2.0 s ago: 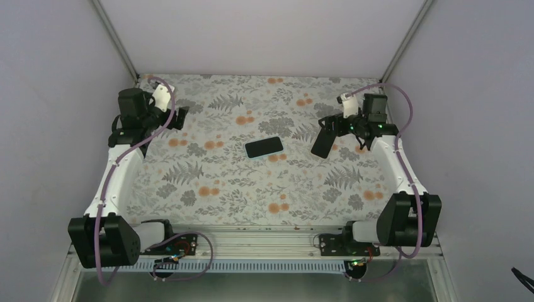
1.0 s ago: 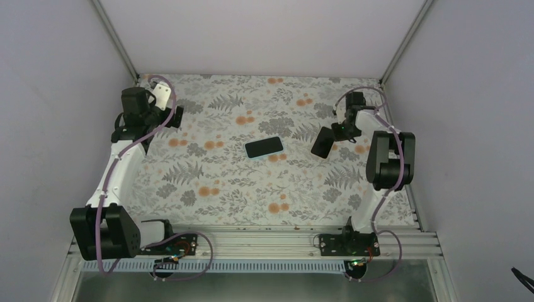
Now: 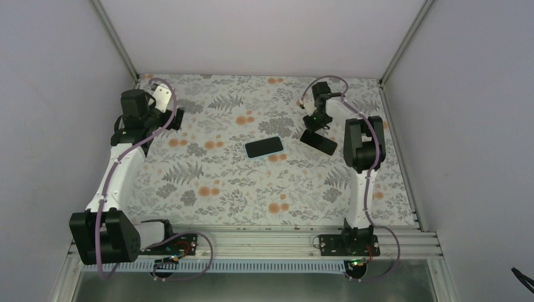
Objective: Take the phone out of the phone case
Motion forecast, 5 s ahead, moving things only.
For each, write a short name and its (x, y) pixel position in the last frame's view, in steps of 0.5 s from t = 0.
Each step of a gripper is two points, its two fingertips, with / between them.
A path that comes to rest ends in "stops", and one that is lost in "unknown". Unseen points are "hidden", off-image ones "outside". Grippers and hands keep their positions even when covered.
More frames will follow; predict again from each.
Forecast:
black phone: (319, 143) (320, 147) (320, 147) (320, 147) (320, 145) (320, 145) (317, 142) (308, 137) (291, 124) (277, 124) (271, 125)
beige phone case: (319, 143) (320, 147) (320, 147) (320, 147) (320, 145) (320, 145) (317, 142) (308, 137) (291, 124) (277, 124) (271, 125)
robot's left gripper: (156, 98)/(183, 109) (159, 101)/(185, 112) (160, 102)/(186, 113) (161, 102)/(187, 114) (168, 105)/(191, 117) (190, 95)/(210, 111) (197, 104)/(215, 120) (230, 94)/(241, 107) (259, 123)/(265, 124) (261, 122)/(266, 122) (261, 122)/(262, 122)
robot's right gripper: (312, 129)/(313, 128) (324, 133)/(337, 120) (323, 153)/(330, 137) (322, 156)/(328, 139) (323, 156)/(328, 140) (321, 156)/(327, 137) (322, 154)/(327, 139) (314, 150)/(321, 134) (291, 132)/(299, 115) (274, 134)/(281, 116) (271, 133)/(278, 115)

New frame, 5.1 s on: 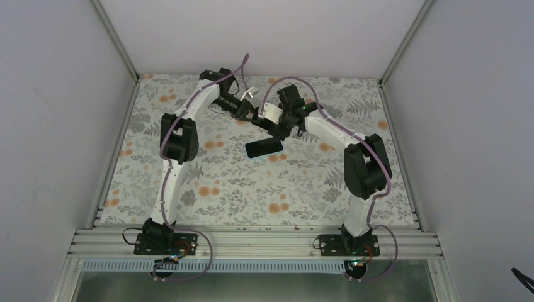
black phone: (270, 124) (268, 122) (265, 123) (267, 130) (268, 131) (270, 135) (275, 142) stops
beige phone case: (270, 124) (268, 122) (265, 123) (267, 130) (268, 131) (270, 135) (275, 142) stops
robot's left gripper: (260, 122)/(261, 122) (261, 122)/(261, 122) (253, 125)/(253, 127) (258, 131)/(258, 133) (259, 130)/(259, 132) (258, 131)/(258, 133) (264, 140)/(264, 142) stops
robot's right gripper: (270, 133)/(277, 115) (272, 141)/(279, 117) (296, 143)/(298, 122) (293, 139)/(295, 119) (291, 132)/(296, 114) (289, 129)/(295, 112) (293, 129)/(300, 111) (302, 148)/(308, 125) stops

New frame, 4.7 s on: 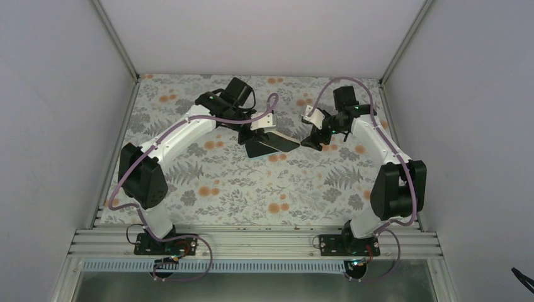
black phone: (279, 141) (279, 141) (279, 140) (279, 139) (281, 145) (276, 149) (273, 143) (278, 119) (287, 87) (286, 82) (279, 81)
beige phone case: (279, 141) (279, 141) (279, 140) (279, 139) (281, 145) (276, 149) (273, 143) (278, 119) (287, 87) (286, 82) (279, 81)
robot's left gripper: (268, 138)/(268, 140) (268, 138)/(268, 141) (268, 138)/(268, 141) (270, 138)/(270, 140) (272, 141)/(272, 143) (268, 145)/(268, 147) (264, 126)/(266, 136) (254, 83)/(265, 109) (274, 93)/(283, 115) (280, 91)/(292, 113) (277, 87)/(291, 106)
robot's right gripper: (301, 144)/(308, 122) (302, 146)/(309, 125) (300, 144)/(307, 123) (300, 139)/(308, 119) (291, 144)/(293, 123) (284, 153)/(283, 143) (281, 150)/(281, 149) (286, 136)/(286, 135) (294, 94)/(295, 94) (290, 91)/(291, 91) (286, 92)/(287, 92)

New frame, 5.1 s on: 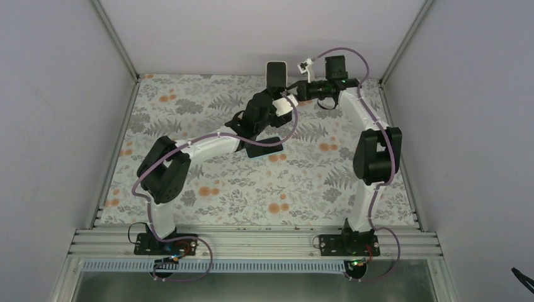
black phone: (276, 82) (276, 81) (275, 81) (272, 79) (271, 75) (270, 75) (270, 74) (270, 72) (270, 70) (269, 69) (262, 72)
beige phone case: (276, 82) (276, 81) (275, 81) (272, 79) (271, 75) (271, 75) (270, 74) (270, 72) (272, 70) (271, 71) (281, 77)
robot's left gripper: (278, 89)/(291, 108) (275, 86)/(289, 106) (272, 85)/(286, 103) (273, 88)/(282, 99) (270, 88)/(277, 96) (267, 88)/(272, 94) (265, 87)/(271, 93) (264, 87)/(267, 90) (260, 84)/(262, 85) (260, 83)/(261, 84) (256, 89)/(257, 90)
robot's right gripper: (284, 91)/(285, 91) (284, 91)/(284, 91) (282, 91)/(283, 91) (281, 89)/(282, 89) (278, 87)/(279, 87) (276, 87)/(277, 87) (274, 89)/(274, 89) (271, 88)/(272, 87) (270, 87)/(271, 87) (270, 86)/(271, 86) (273, 93)/(274, 93)

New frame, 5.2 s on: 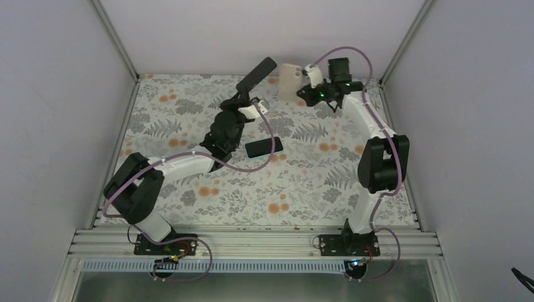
black phone: (256, 75) (234, 90) (222, 126) (221, 141) (224, 150) (227, 157) stops
beige phone case: (290, 83) (298, 111) (307, 143) (304, 152) (302, 156) stops
robot's left gripper: (244, 87)/(245, 88) (225, 103)/(226, 104) (211, 133)/(212, 134) (211, 152)/(211, 153) (212, 147)/(213, 164) (231, 153)/(231, 176) (234, 158)/(233, 184) (250, 142)/(250, 142) (247, 127)/(247, 127) (247, 135)/(247, 135) (247, 140)/(247, 140)
robot's right gripper: (297, 93)/(298, 93) (303, 114)/(304, 114) (314, 161)/(314, 161) (313, 162)/(314, 162) (311, 157)/(317, 160) (314, 143)/(325, 137) (297, 148)/(303, 135) (283, 159)/(283, 158) (278, 165)/(278, 165) (277, 159)/(277, 159) (278, 154)/(279, 153)

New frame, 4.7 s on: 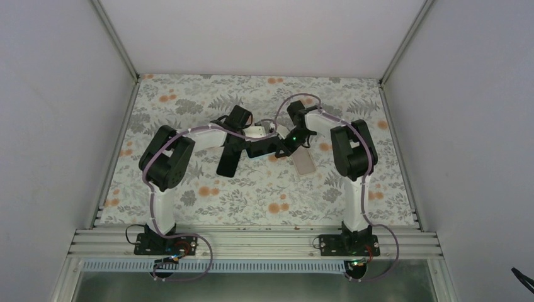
robot's left gripper: (246, 138)/(246, 138) (248, 142)/(248, 142) (257, 162)/(257, 163) (269, 167)/(269, 167) (263, 167)/(262, 177) (236, 121)/(243, 146) (220, 106)/(234, 127) (220, 108)/(233, 129) (220, 110)/(234, 130) (222, 112)/(235, 132) (231, 116)/(242, 128)
robot's right gripper: (277, 156)/(277, 156) (281, 148)/(281, 147) (280, 143)/(280, 143) (270, 145)/(270, 144) (273, 139)/(281, 131) (284, 159)/(290, 139) (276, 169)/(277, 147) (271, 165)/(272, 144) (271, 164)/(272, 143) (270, 163)/(271, 146) (267, 155)/(270, 137)

